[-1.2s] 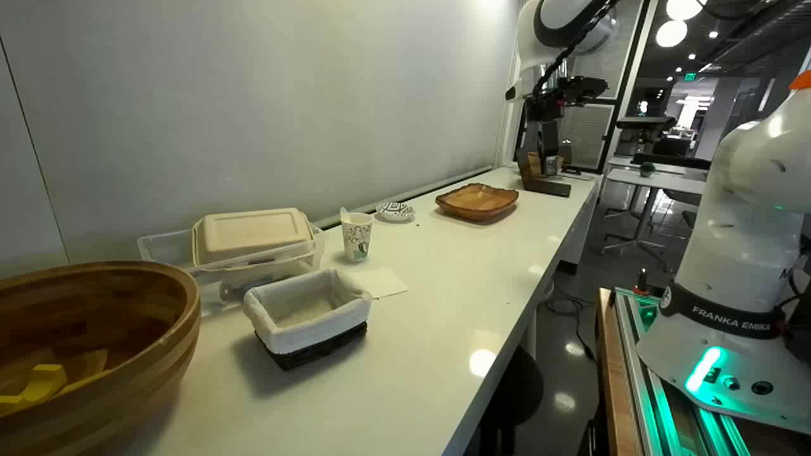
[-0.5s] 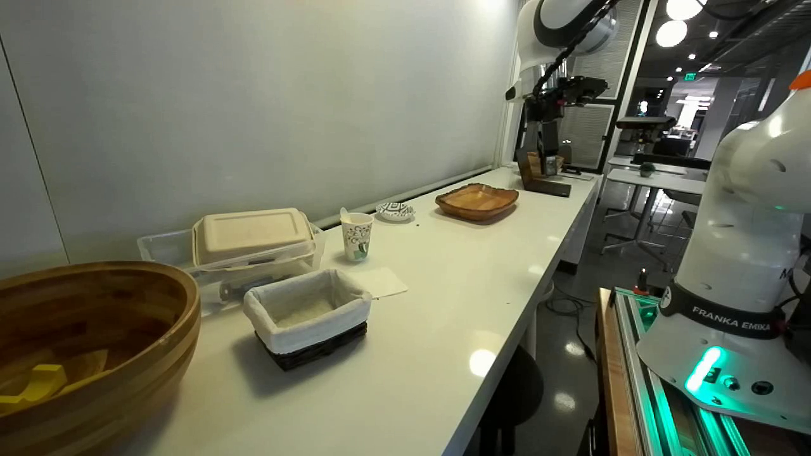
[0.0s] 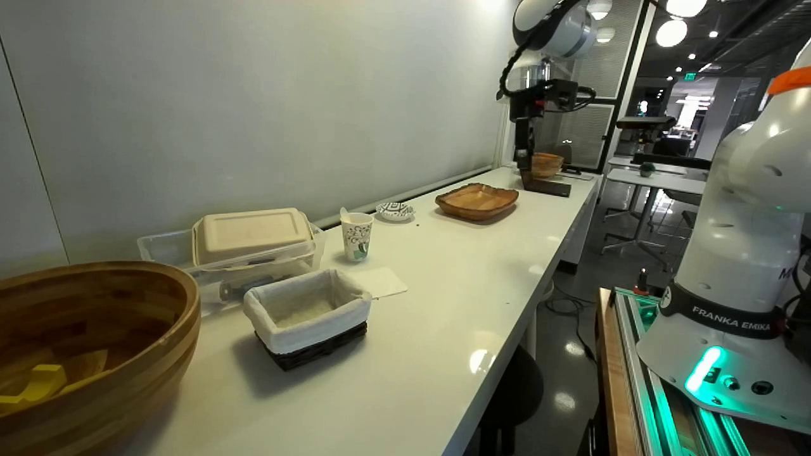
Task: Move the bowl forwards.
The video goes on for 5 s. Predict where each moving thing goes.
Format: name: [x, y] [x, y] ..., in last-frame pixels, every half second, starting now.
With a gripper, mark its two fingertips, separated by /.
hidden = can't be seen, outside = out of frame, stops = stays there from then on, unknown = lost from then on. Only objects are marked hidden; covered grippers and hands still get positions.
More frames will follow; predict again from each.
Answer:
gripper: [527, 172]/[523, 169] [490, 171]/[475, 168] [469, 176]/[448, 174] [466, 177]/[445, 175] [458, 179]/[435, 176] [442, 190]/[419, 186] [438, 203]/[415, 198] [432, 209]/[411, 203] [423, 211]/[405, 204] [418, 217]/[402, 210] [411, 217]/[406, 215]

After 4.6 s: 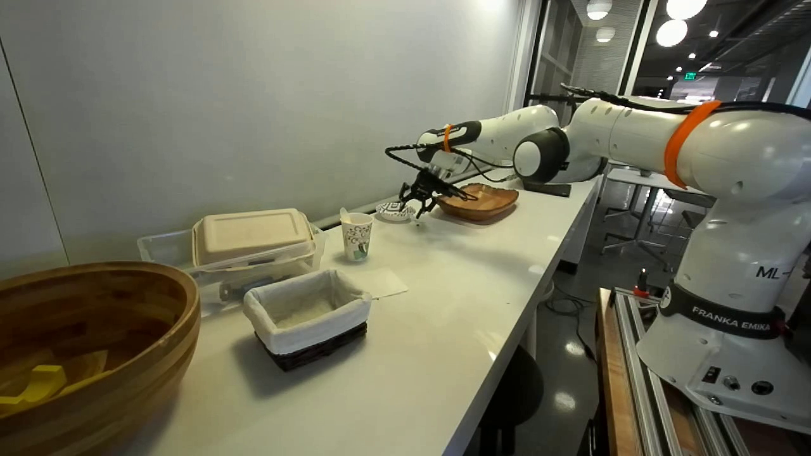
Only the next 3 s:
small patterned bowl: [395, 212] [391, 210] [389, 213] [396, 222] [402, 231] [405, 235] [407, 235]
gripper: [417, 218]/[402, 211] [410, 217]/[407, 216] [407, 217]/[406, 216] [414, 223]/[413, 223] [414, 229]/[413, 229] [417, 232]/[416, 233] [424, 211]/[419, 213]

